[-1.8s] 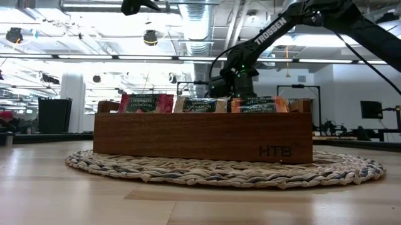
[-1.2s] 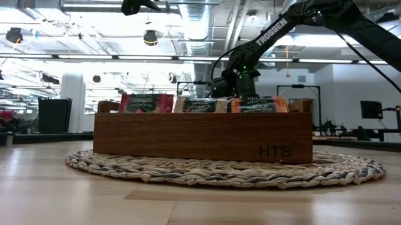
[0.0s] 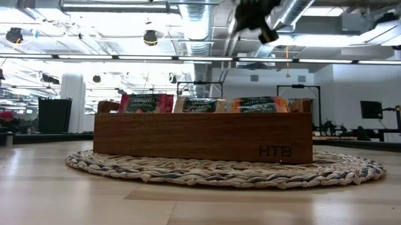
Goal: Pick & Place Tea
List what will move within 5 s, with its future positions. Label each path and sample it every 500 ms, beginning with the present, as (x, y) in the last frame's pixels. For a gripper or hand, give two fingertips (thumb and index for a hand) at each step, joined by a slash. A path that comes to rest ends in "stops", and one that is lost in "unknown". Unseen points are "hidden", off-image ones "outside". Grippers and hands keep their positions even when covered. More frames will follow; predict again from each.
robot's right gripper: (235, 38)/(235, 38) outside outside outside outside outside outside outside outside outside outside

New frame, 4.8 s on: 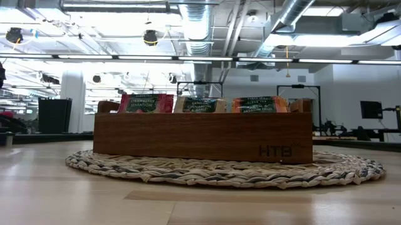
orange peach and passion fruit tea packet: hidden hidden hidden hidden hidden hidden hidden hidden (253, 1) (253, 41) (253, 81)
robot's right gripper: outside outside outside outside outside outside outside outside outside (245, 50)/(245, 50) (251, 64)/(251, 64)

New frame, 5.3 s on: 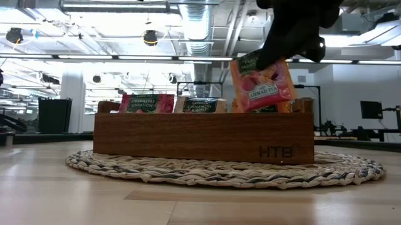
orange peach and passion fruit tea packet: (263, 80) (263, 92) (259, 100) (264, 117) stops
robot's left gripper: outside outside outside outside outside outside outside (147, 11)/(148, 8) (168, 60)/(177, 50) (193, 95)/(205, 89) (204, 125)/(218, 118)
robot's right gripper: (262, 69)/(262, 69) (261, 82)/(261, 82) (256, 88)/(256, 89) (259, 73)/(261, 85) (237, 67)/(247, 78) (208, 102)/(220, 108) (210, 126)/(222, 130) (206, 86)/(216, 91) (217, 9)/(227, 19) outside/(234, 2) outside

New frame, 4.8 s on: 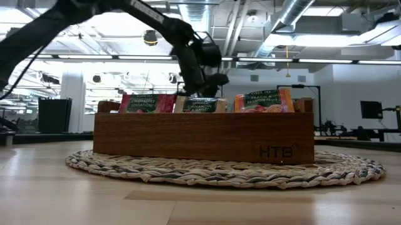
robot's left gripper: (198, 117)/(211, 112) (201, 131)/(214, 125) (208, 129)/(221, 120) (224, 115)/(230, 108) (230, 119)/(230, 119) (211, 117)/(211, 117) (208, 121)/(208, 121) (204, 130)/(204, 130) (198, 115)/(198, 115) (189, 122)/(189, 122) (188, 133)/(188, 133)
robot's right gripper: outside/(234, 1) outside outside outside outside outside outside outside outside outside outside

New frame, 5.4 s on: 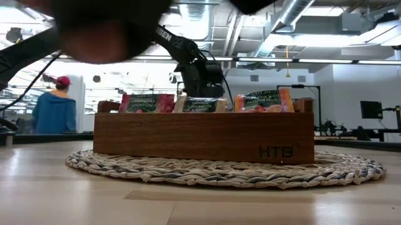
human hand: (47, 6)/(100, 49) (27, 13)/(85, 135) outside outside outside outside outside outside outside outside outside
robot's left gripper: (204, 131)/(204, 131) (205, 136)/(205, 136) (201, 139)/(201, 139) (180, 143)/(180, 143) (149, 136)/(149, 136) (157, 101)/(157, 101) (165, 88)/(166, 88) (159, 117)/(166, 114) (152, 134)/(160, 134) (149, 146)/(157, 146) (152, 145)/(153, 145)
robot's right gripper: outside outside/(253, 2) outside/(252, 1) outside outside outside outside outside outside stops

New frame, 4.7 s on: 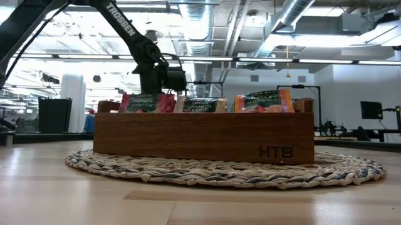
beige tea packet: hidden hidden hidden (178, 31) (180, 26) (181, 21) (183, 18) (185, 15) (187, 11) (200, 4) hidden
robot's left gripper: (150, 146)/(155, 147) (151, 135)/(152, 135) (163, 73)/(163, 74) (175, 36)/(176, 36) (175, 30)/(175, 31) (178, 26)/(178, 26) (179, 24)/(180, 24) (179, 24)/(180, 24) (176, 19)/(180, 21) (173, 11)/(181, 11) outside
robot's right gripper: outside outside outside/(246, 6) outside/(217, 11) outside/(196, 13) (181, 1)/(187, 19) (182, 4)/(186, 16) (183, 8)/(183, 8) (181, 5)/(181, 5) outside outside

